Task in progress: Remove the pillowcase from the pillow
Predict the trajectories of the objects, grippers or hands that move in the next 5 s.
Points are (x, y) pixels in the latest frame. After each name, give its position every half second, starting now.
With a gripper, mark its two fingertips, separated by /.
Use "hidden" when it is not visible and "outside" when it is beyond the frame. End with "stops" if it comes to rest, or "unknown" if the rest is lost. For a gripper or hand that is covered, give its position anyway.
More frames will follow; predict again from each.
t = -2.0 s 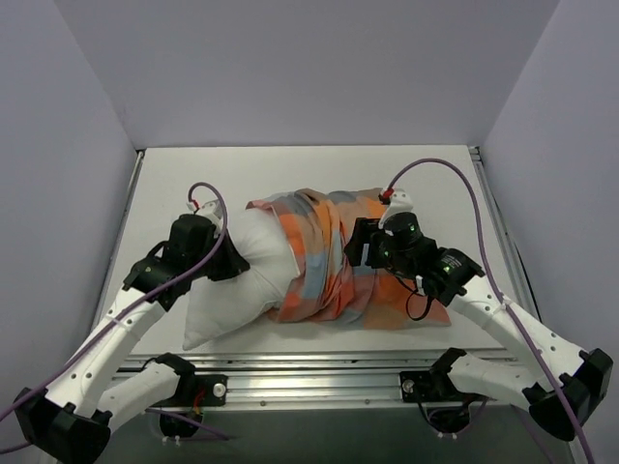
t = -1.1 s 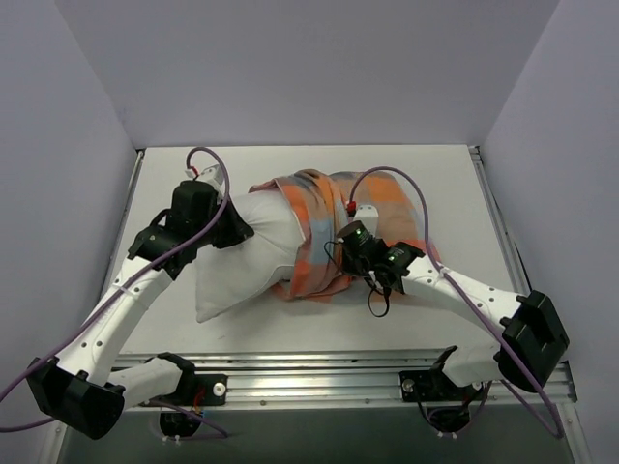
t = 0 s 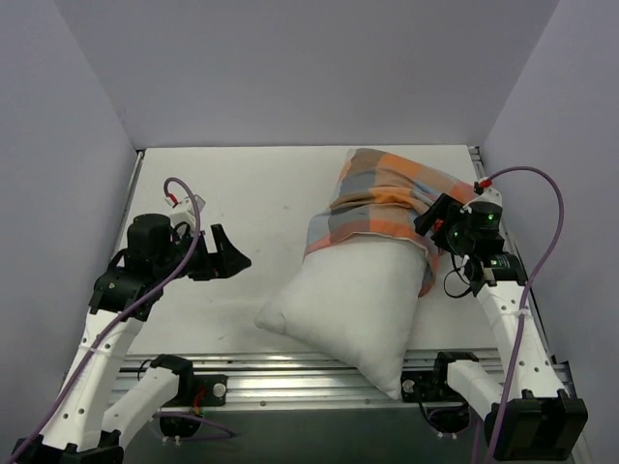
white pillow: (364, 272) (364, 272) (366, 273) (363, 273) (319, 262) (291, 251) (279, 243) (262, 249) (260, 255) stops
orange checkered pillowcase: (391, 206) (391, 206) (396, 206) (403, 205) (398, 222) (386, 225) (374, 219) (332, 203) (313, 194) stops
robot's left gripper: (224, 263)/(250, 262) (282, 267)/(306, 266) (306, 281)/(321, 278) (311, 279)/(311, 279) (263, 243)/(263, 243) (218, 235)/(218, 235) (212, 217)/(212, 217) (195, 212)/(221, 211) (252, 234)/(284, 250) (265, 253)/(289, 261) (267, 251)/(268, 251)
robot's right gripper: (417, 222)/(440, 234) (396, 208)/(425, 215) (314, 211)/(341, 195) (316, 234)/(332, 217) (362, 177)/(362, 177) (402, 157)/(402, 157) (375, 141)/(383, 142) (373, 187)/(400, 190) (353, 216)/(384, 215) (332, 226)/(361, 220) (329, 238)/(344, 233)

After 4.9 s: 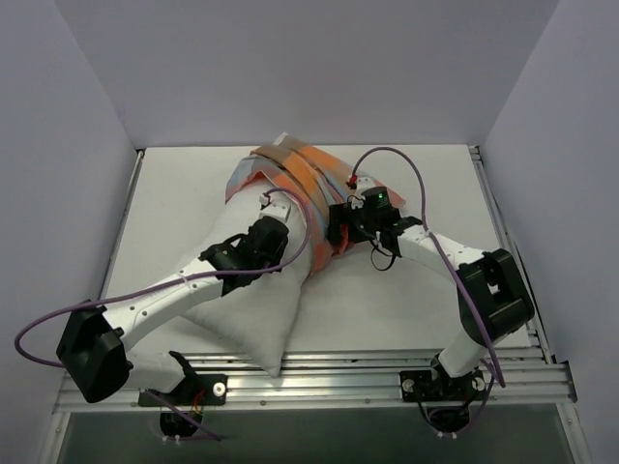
white pillow: (267, 256) (254, 255) (278, 246) (282, 264) (264, 274) (206, 221) (182, 219) (205, 242) (209, 246) stops
orange checkered pillowcase: (312, 194) (317, 192) (370, 182) (394, 180) (432, 180) (437, 157) (420, 184) (407, 232) (404, 241) stops
robot's left gripper: (272, 255)/(273, 255) (232, 241)/(232, 241) (225, 236)/(225, 236) (224, 249)/(225, 249) (215, 275)/(216, 275) (196, 184)/(196, 184) (191, 198)/(192, 198) (209, 232)/(224, 231) (130, 200)/(173, 192) (19, 263)/(70, 245) (53, 271)/(101, 255)
robot's right gripper: (327, 236)/(352, 230) (364, 204)/(364, 204) (431, 178)/(431, 178) (442, 162)/(442, 162) (511, 152)/(511, 152) (503, 94)/(503, 94) (450, 177)/(450, 177) (417, 249)/(437, 263) (471, 185)/(506, 207) (546, 213)/(596, 238) (528, 224)/(577, 245)

